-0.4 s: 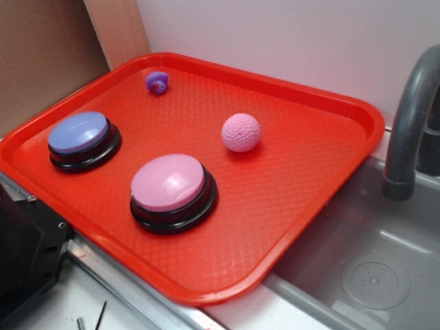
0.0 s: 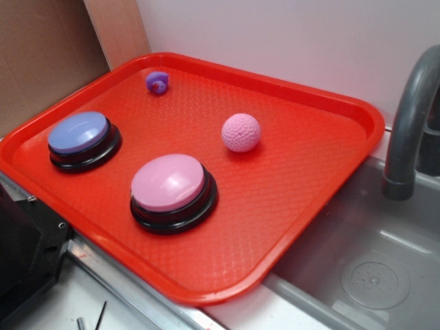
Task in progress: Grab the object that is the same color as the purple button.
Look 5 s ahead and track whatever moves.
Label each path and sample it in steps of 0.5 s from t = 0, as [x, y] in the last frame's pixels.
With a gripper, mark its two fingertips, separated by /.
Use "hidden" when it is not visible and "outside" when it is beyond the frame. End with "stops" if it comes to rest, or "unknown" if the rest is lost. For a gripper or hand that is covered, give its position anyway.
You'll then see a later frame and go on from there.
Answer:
purple rubber duck: [157, 82] [157, 82] [157, 82] [157, 82] [157, 82] [157, 82] [157, 82] [161, 80] [164, 72] [174, 45] [179, 30]
robot's right gripper: outside outside/[39, 13] [77, 60]/[132, 49] [113, 87]/[162, 62] [136, 91]/[177, 67] [141, 87]/[178, 66] [138, 97]/[173, 78] [145, 94]/[170, 81] [155, 83]/[184, 77] [181, 54]/[214, 55] [174, 32]/[208, 34]

